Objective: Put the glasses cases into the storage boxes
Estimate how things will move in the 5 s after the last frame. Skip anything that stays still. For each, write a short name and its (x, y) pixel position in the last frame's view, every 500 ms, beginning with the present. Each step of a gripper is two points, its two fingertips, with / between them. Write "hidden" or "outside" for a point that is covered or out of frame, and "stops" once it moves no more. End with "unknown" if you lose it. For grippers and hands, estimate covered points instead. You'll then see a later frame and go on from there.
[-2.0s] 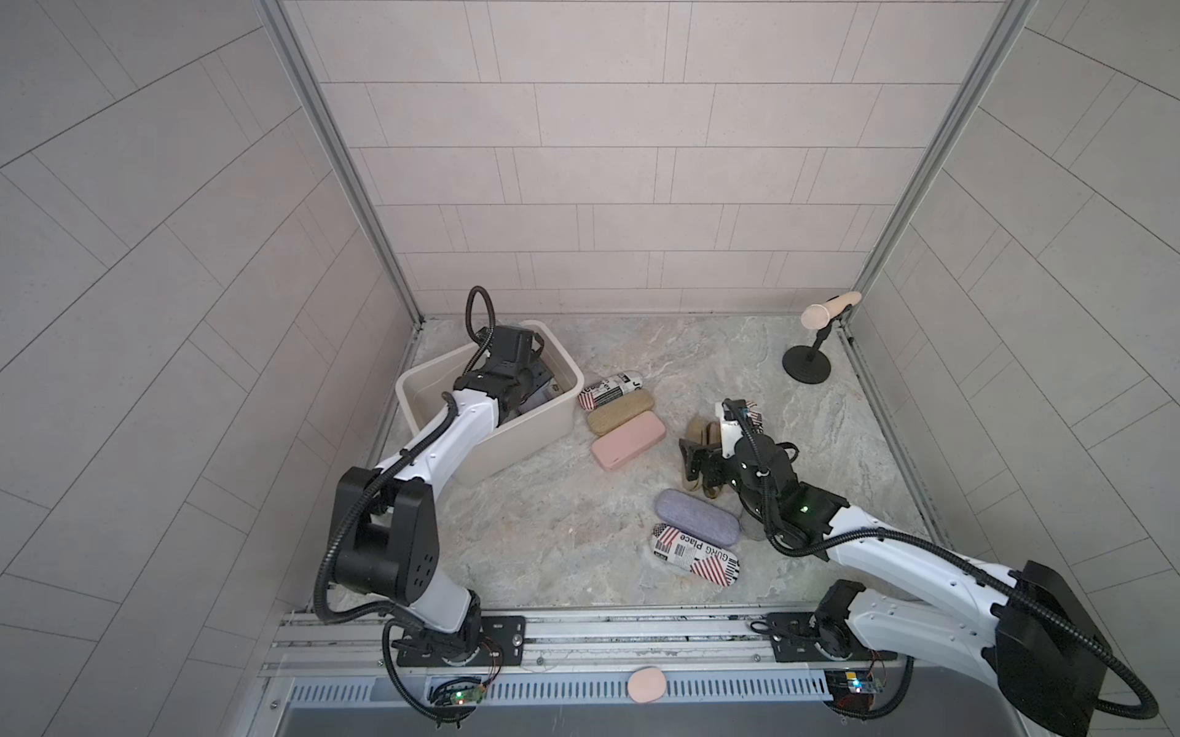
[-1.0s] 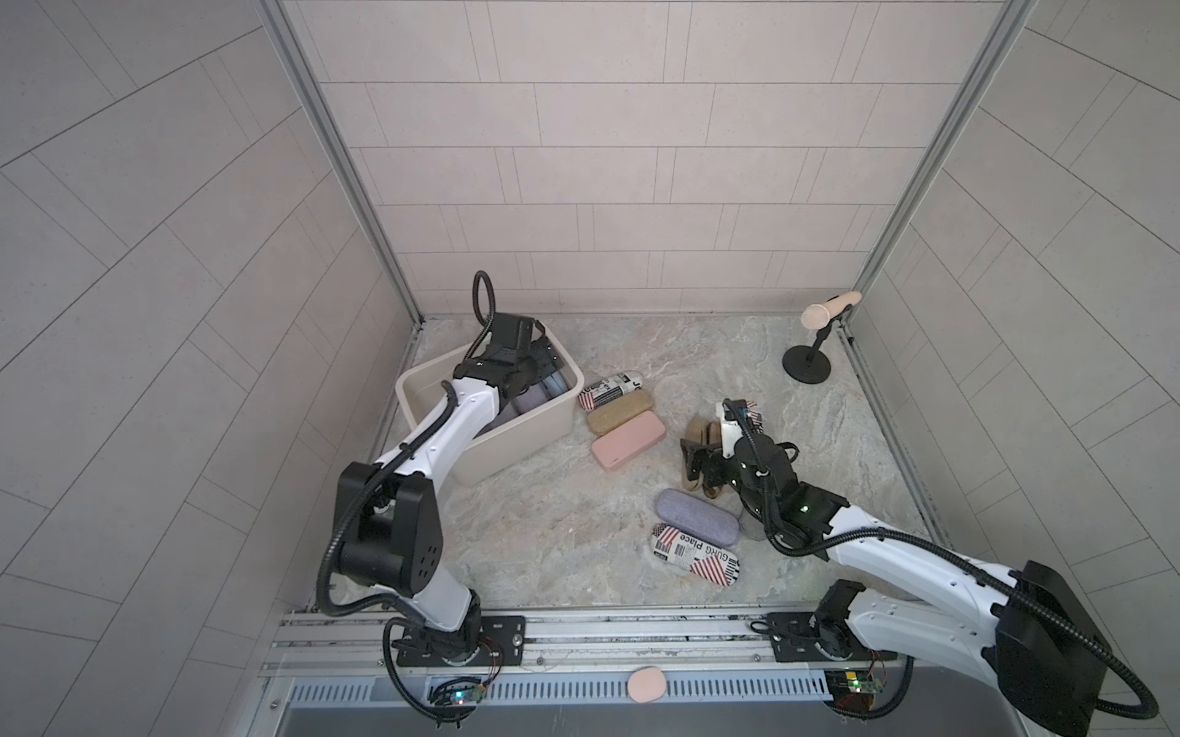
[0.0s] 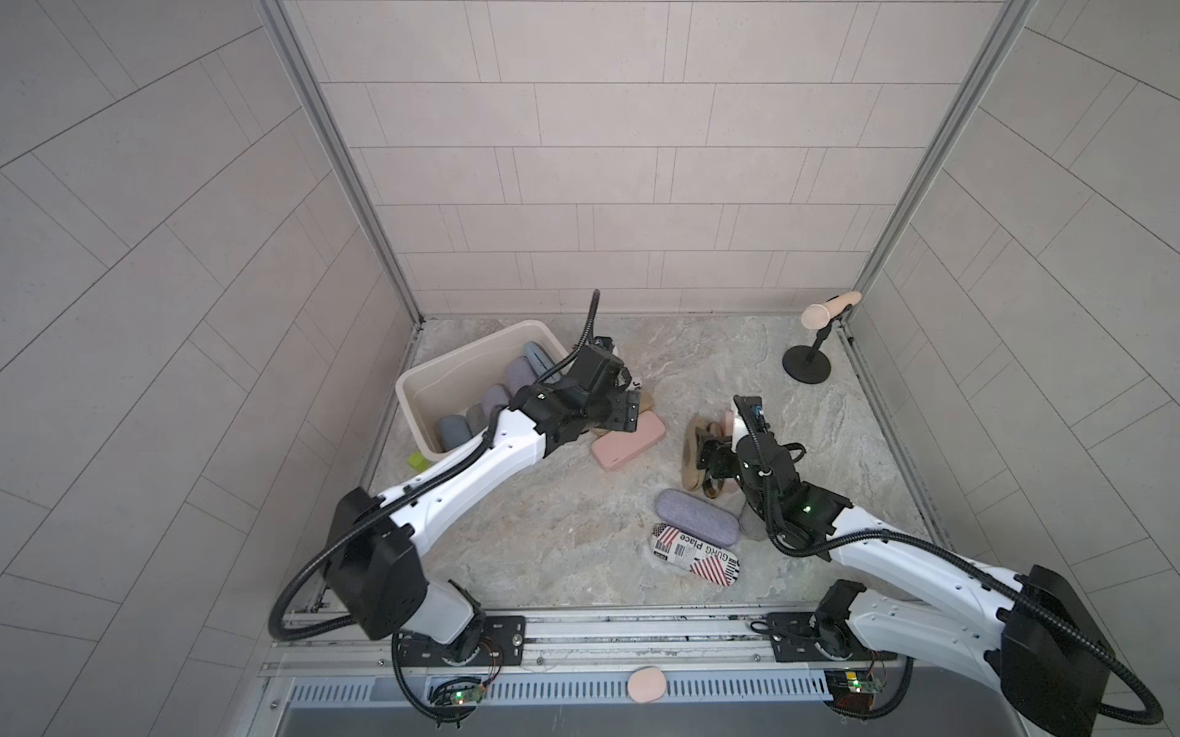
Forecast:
left gripper: (599, 426)/(632, 429) (606, 439)/(636, 450) (610, 452)/(638, 466) (617, 464)/(644, 479) (614, 458)/(644, 473) (614, 455)/(643, 469) (615, 453)/(645, 467) (618, 451)/(647, 466) (618, 451)/(647, 466) (617, 449)/(647, 464) (615, 442)/(646, 456)

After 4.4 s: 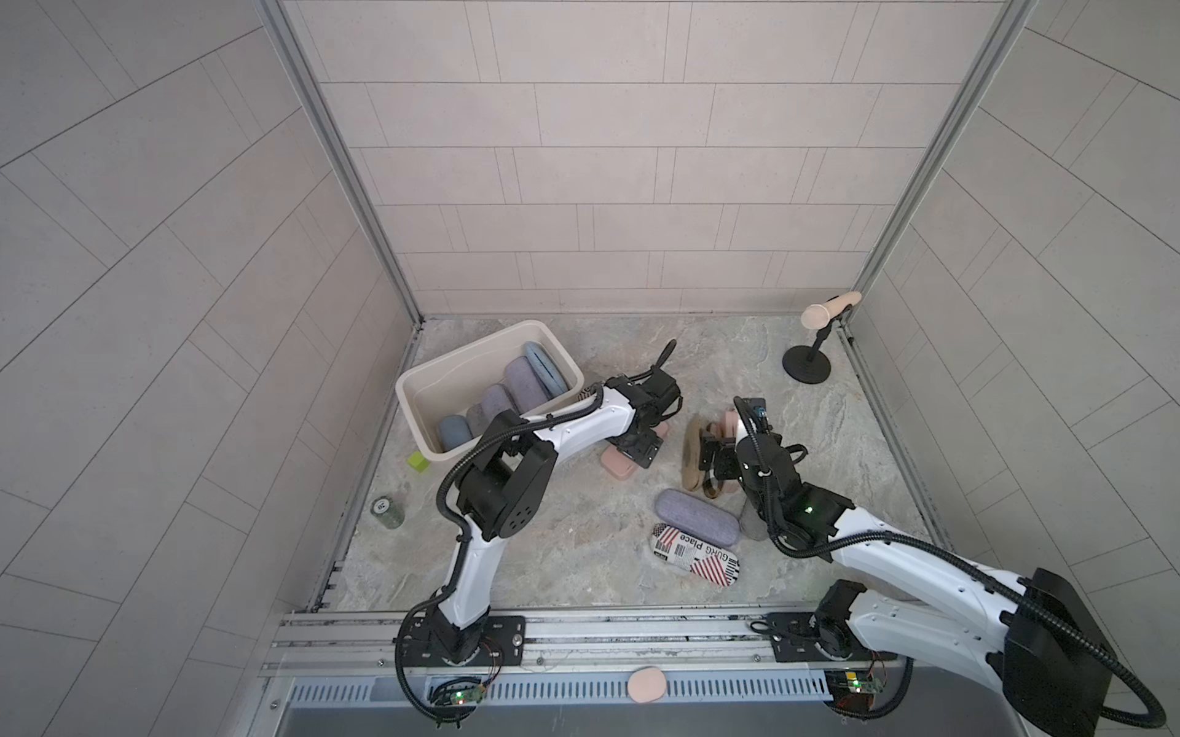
pink glasses case: (634, 448) hidden hidden hidden hidden (619, 475) (618, 475) (618, 475) (618, 475) (617, 465) (594, 437)
left gripper: (618, 451)/(647, 466) (616, 444)/(646, 458) (614, 437)/(646, 450) (610, 438)/(643, 451) (604, 466)/(634, 479) (602, 483)/(631, 496) (604, 472)/(633, 485) (608, 462)/(638, 475) (611, 467)/(641, 481) (607, 462)/(638, 475) (582, 435)/(615, 443)

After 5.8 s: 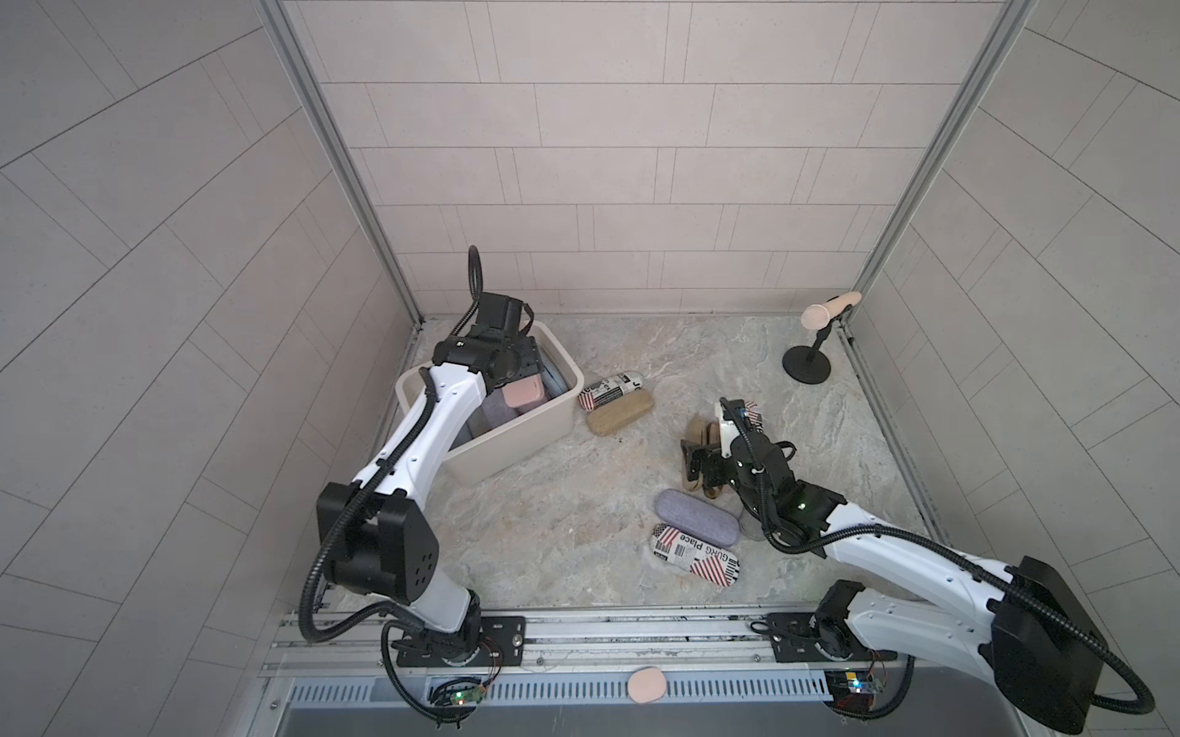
tan glasses case: (695, 451) (695, 451) (695, 451) (695, 451) (695, 451) (693, 451) (673, 451) (656, 451) (631, 407) (531, 387) (497, 392)
left gripper: (503, 378)/(538, 368) (502, 379)/(536, 366) (522, 385)/(555, 373) (583, 408)/(615, 405) (644, 430)/(676, 436) (675, 444)/(706, 451) (660, 450)/(693, 457) (643, 453)/(677, 462) (616, 413)/(651, 416) (514, 394)/(549, 384) (483, 399)/(516, 384)
right gripper: (682, 442)/(690, 477) (682, 442)/(690, 477) (689, 441)/(695, 476) (708, 435)/(713, 472) (728, 430)/(730, 469) (732, 429)/(734, 468) (732, 429)/(734, 468) (732, 429)/(734, 468) (699, 437)/(702, 472) (685, 438)/(692, 473) (682, 439)/(690, 474)

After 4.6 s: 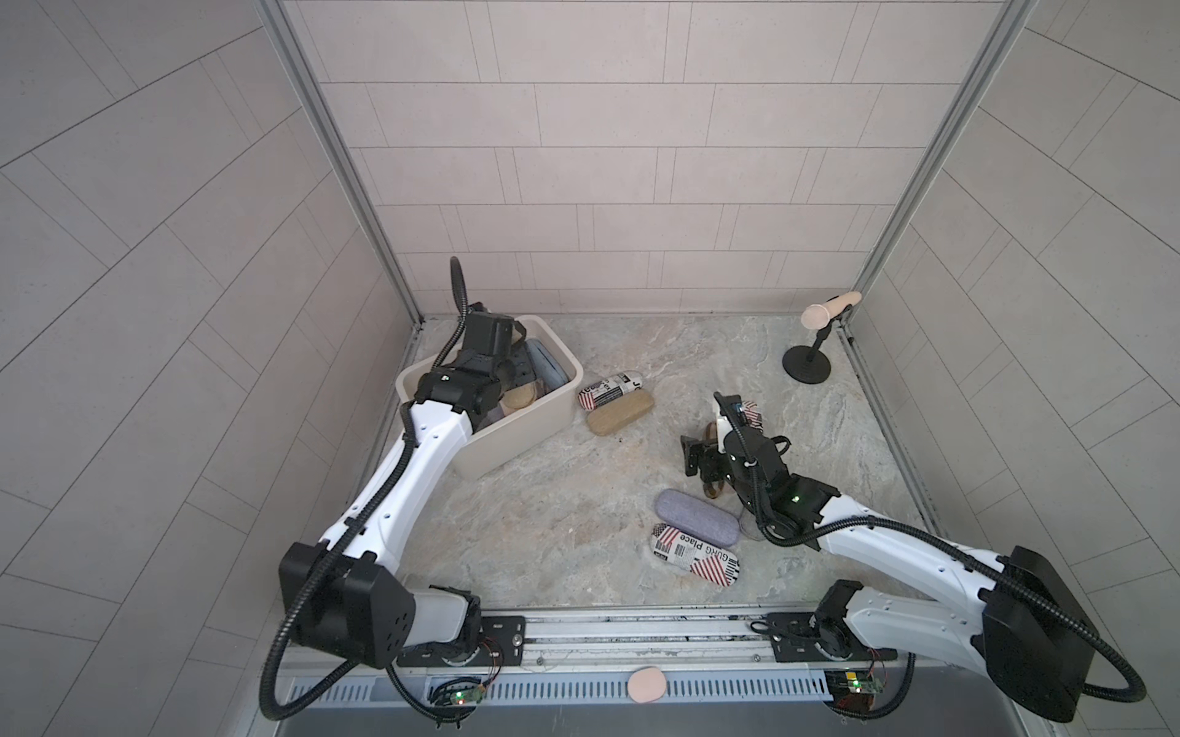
tan glasses case: (511, 383) (494, 394) (479, 402) (462, 415) (454, 422) stops
left gripper: (494, 391)/(529, 378) (480, 401)/(513, 386) (472, 403)/(507, 385) (478, 395)/(514, 378) (531, 396)/(566, 389) (612, 405)/(645, 413) (619, 418)/(649, 429) (617, 425)/(648, 436) (616, 426)/(648, 437) (618, 416)/(649, 427) (614, 426)/(643, 439)

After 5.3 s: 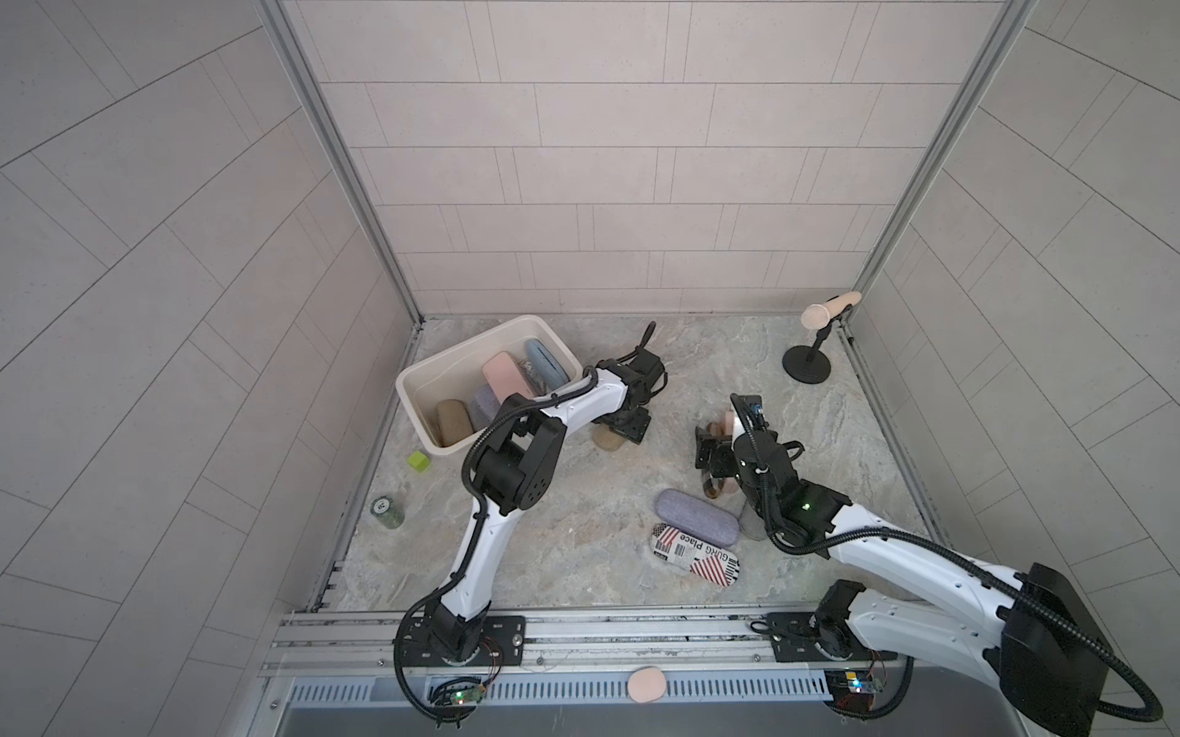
tan glasses case: (618, 422) (621, 422) (555, 381) (522, 392) (490, 403) (470, 409) stops
newspaper and flag print glasses case: hidden hidden (608, 391) (608, 391) (608, 391) (608, 391) hidden hidden hidden (634, 407) (636, 409)
left gripper: (610, 429)/(640, 442) (608, 431)/(640, 444) (540, 396)/(575, 396) (507, 395)/(541, 389) (474, 393)/(507, 382) (488, 392)/(520, 382) (574, 392)/(603, 393) (623, 395)/(652, 403) (619, 403)/(649, 410) (625, 420)/(656, 429) (625, 422)/(656, 429)
right gripper: (697, 431)/(701, 468) (708, 433)/(710, 472) (708, 433)/(710, 472) (709, 433)/(711, 472) (709, 433)/(711, 472) (712, 432)/(714, 471) stops

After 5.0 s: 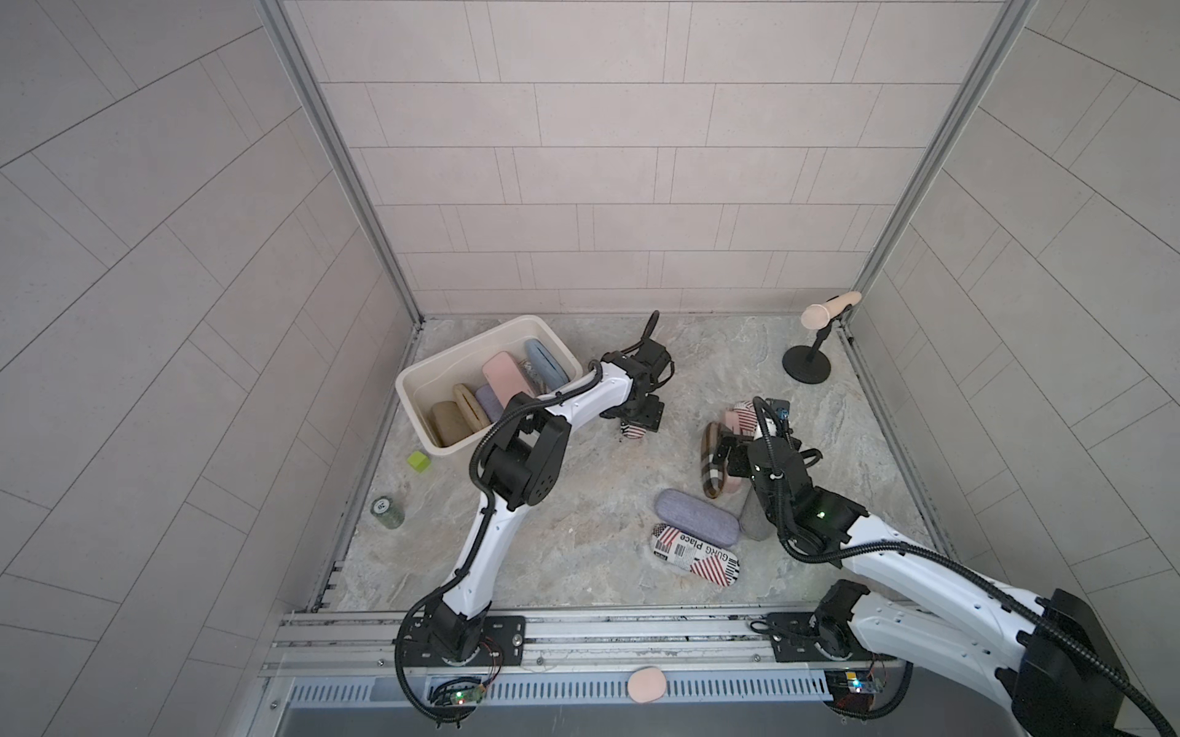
newspaper and flag print glasses case: (636, 409) (634, 409) (627, 398) (594, 376) (513, 376) (459, 392) (445, 415) stops
left gripper: (625, 422)/(656, 429) (621, 404)/(653, 411) (614, 395)/(647, 402) (579, 380)/(614, 381) (497, 383)/(532, 372) (448, 398)/(481, 381) (441, 413)/(473, 397) (499, 410)/(532, 401) (619, 437)/(649, 440) (689, 470)/(716, 477) (701, 468)/(728, 474)
right gripper: (721, 429)/(723, 468) (721, 429)/(723, 468) (706, 434)/(710, 472) (678, 444)/(688, 479) (669, 446)/(682, 483) (669, 446)/(682, 483) (672, 444)/(684, 482) (698, 438)/(705, 475) (742, 431)/(741, 467) (758, 431)/(752, 468) (758, 431)/(752, 468)

